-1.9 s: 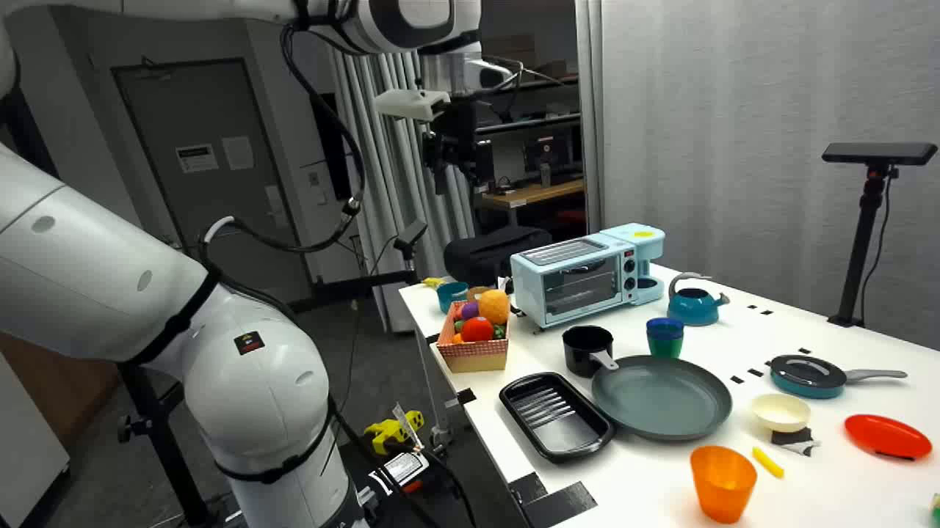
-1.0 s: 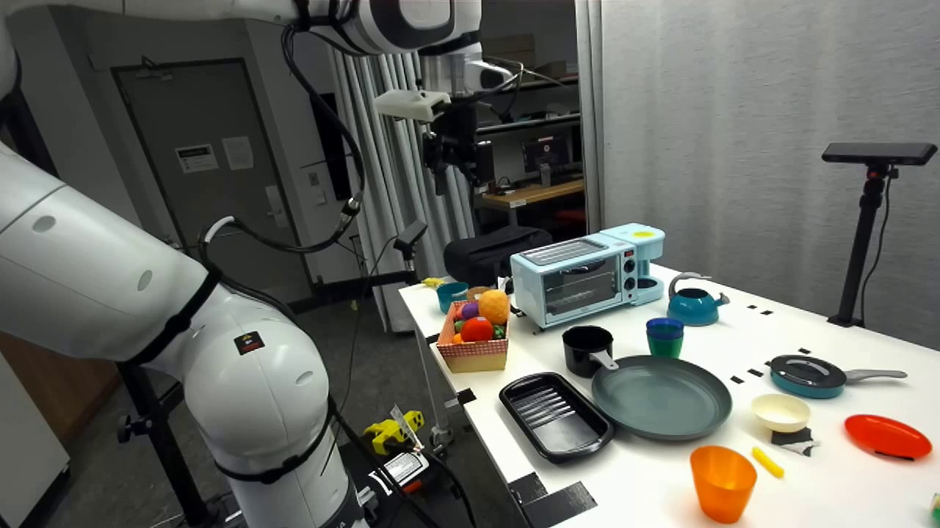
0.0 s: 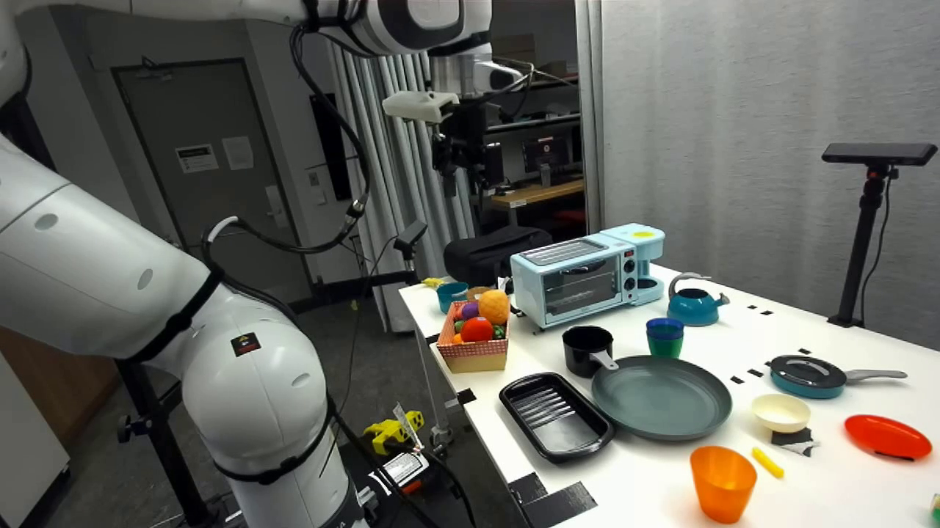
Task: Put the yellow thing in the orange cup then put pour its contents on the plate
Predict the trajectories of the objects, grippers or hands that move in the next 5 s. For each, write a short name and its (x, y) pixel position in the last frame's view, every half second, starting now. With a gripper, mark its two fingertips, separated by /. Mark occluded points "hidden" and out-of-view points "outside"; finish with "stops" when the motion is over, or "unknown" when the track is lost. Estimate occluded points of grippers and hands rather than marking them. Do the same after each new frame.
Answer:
gripper: (486, 208)/(454, 197) (551, 222)/(516, 210) (631, 238)/(591, 227) (701, 243)/(656, 232) (713, 242)/(667, 231) (713, 252)/(668, 240) (759, 287)/(713, 268) (815, 325)/(769, 298) (828, 329)/(788, 296) (829, 329)/(788, 297) (815, 351)/(781, 316)

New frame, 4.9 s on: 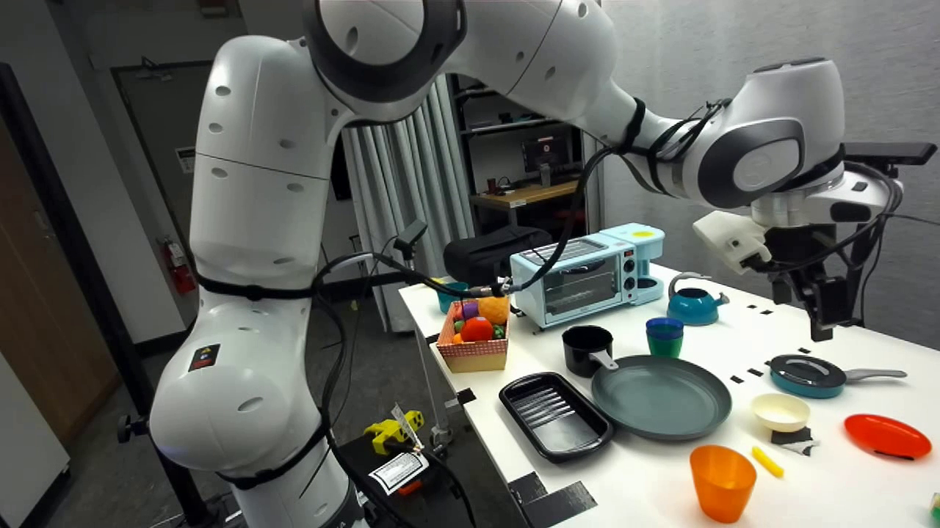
gripper: (823, 338)/(786, 304) (769, 399)/(746, 361) (737, 422)/(722, 383) (763, 437)/(747, 395) (788, 453)/(771, 408) (796, 469)/(779, 422) (792, 479)/(774, 432) (775, 482)/(757, 437) (768, 484)/(751, 442) (762, 466)/(755, 448) (759, 456)/(756, 450)

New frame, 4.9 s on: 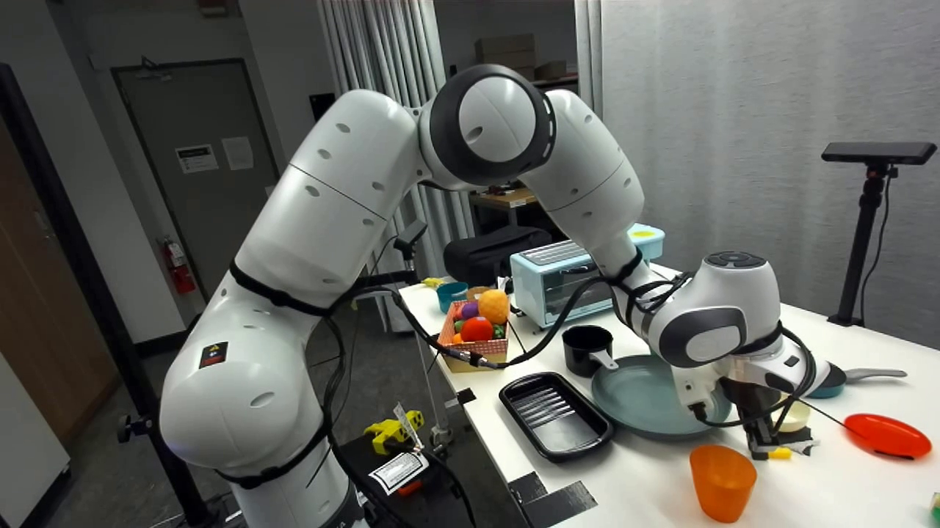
yellow toy fry: (771, 453) (751, 418) (730, 386) (714, 380) (721, 391) (729, 431) (729, 463) (724, 481) stops
gripper: (759, 456)/(756, 450) (743, 434)/(739, 427) (720, 391)/(716, 386) (703, 383)/(698, 378) (710, 397)/(705, 391) (722, 443)/(716, 436) (717, 464)/(710, 454) (725, 472)/(698, 440) (732, 471)/(694, 432) stops

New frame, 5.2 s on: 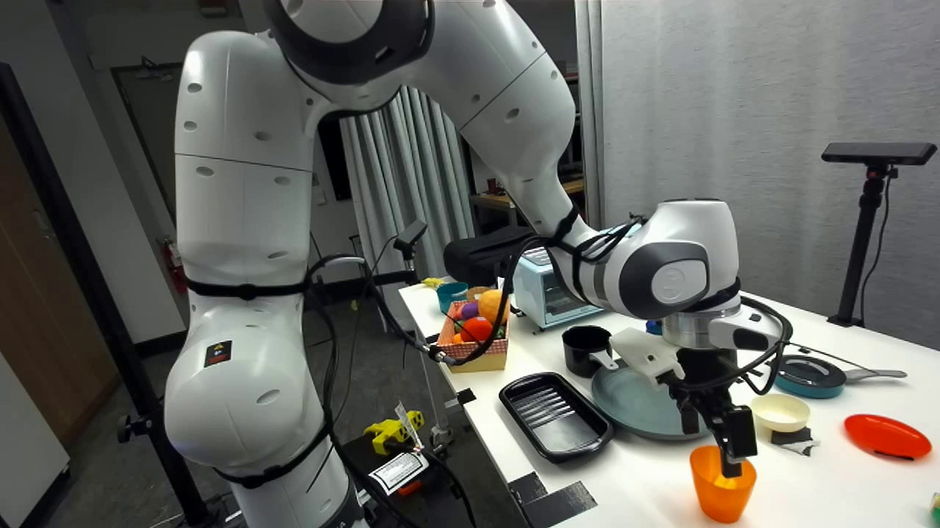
orange cup: (723, 483) (723, 483) (723, 483) (720, 476) (749, 450) (752, 397) (722, 363) (699, 356) (695, 355) stops
yellow toy fry: (724, 483) (724, 483) (724, 483) (723, 473) (752, 447) (755, 394) (725, 360) (701, 353) (696, 352) stops
gripper: (731, 473)/(693, 434) (733, 481)/(694, 441) (741, 496)/(703, 455) (741, 490)/(709, 456) (765, 471)/(734, 439) (784, 406)/(751, 380) (745, 367)/(713, 348) (717, 360)/(686, 344) (715, 359)/(683, 343) stops

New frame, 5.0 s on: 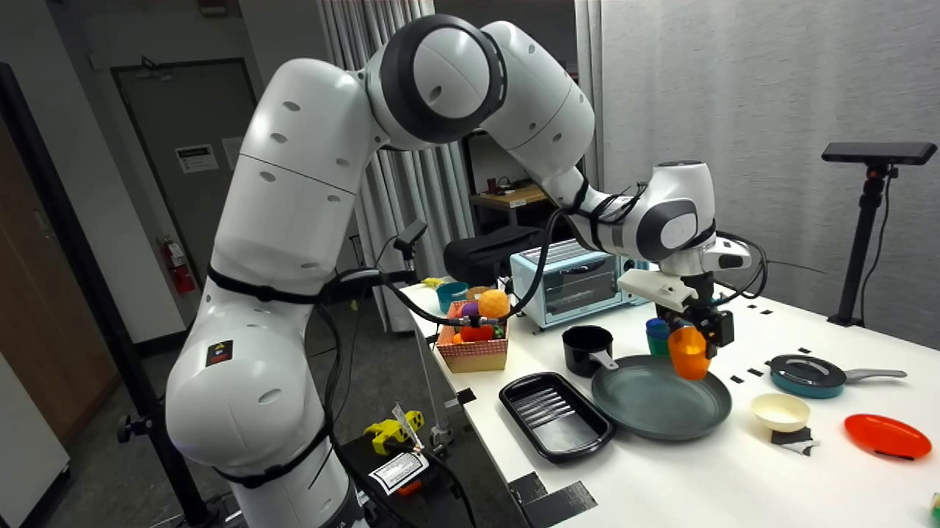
orange cup: (689, 352) (687, 341) (695, 339) (683, 314) (680, 293) (679, 280) (681, 258) (683, 236) (686, 213) (689, 195) (695, 178)
yellow toy fry: (692, 349) (688, 339) (696, 339) hidden hidden hidden hidden hidden hidden (674, 391) (679, 403)
gripper: (711, 357)/(679, 342) (706, 340)/(672, 330) (714, 337)/(679, 329) (701, 313)/(666, 308) (698, 285)/(663, 286) (695, 271)/(660, 276) (698, 249)/(663, 257) (699, 234)/(664, 242) (707, 201)/(671, 212) (710, 186)/(674, 199) (714, 166)/(677, 180)

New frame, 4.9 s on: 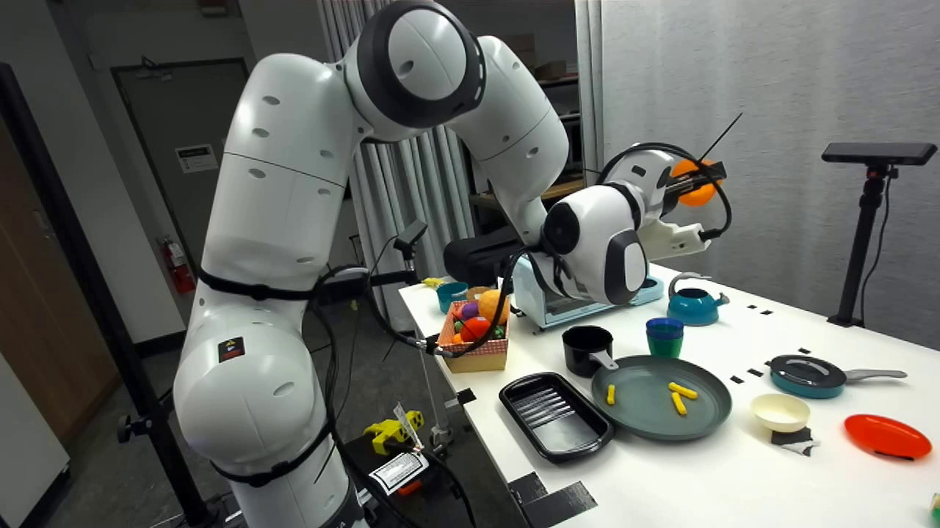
orange cup: (695, 182) (696, 156) (697, 138) (698, 134) (698, 135) (715, 152) (749, 184) (787, 212) (779, 252) (766, 292) (756, 331)
yellow toy fry: (679, 403) (680, 403) (681, 403) (674, 412) (660, 427) stops
yellow toy fry: (683, 390) (683, 390) (683, 390) (688, 400) (698, 417) stops
yellow toy fry: hidden hidden hidden (683, 356) (672, 409) stops
yellow toy fry: hidden hidden hidden (674, 345) (639, 388) (626, 390) stops
yellow toy fry: hidden hidden hidden (654, 339) (616, 387) stops
gripper: (713, 172)/(677, 186) (715, 136)/(678, 152) (716, 123)/(680, 139) (716, 120)/(680, 137) (717, 120)/(681, 137) (725, 134)/(688, 148) (775, 179)/(735, 182) (813, 210)/(773, 203) (811, 257)/(772, 247) (774, 298)/(740, 287) (767, 345)/(734, 328)

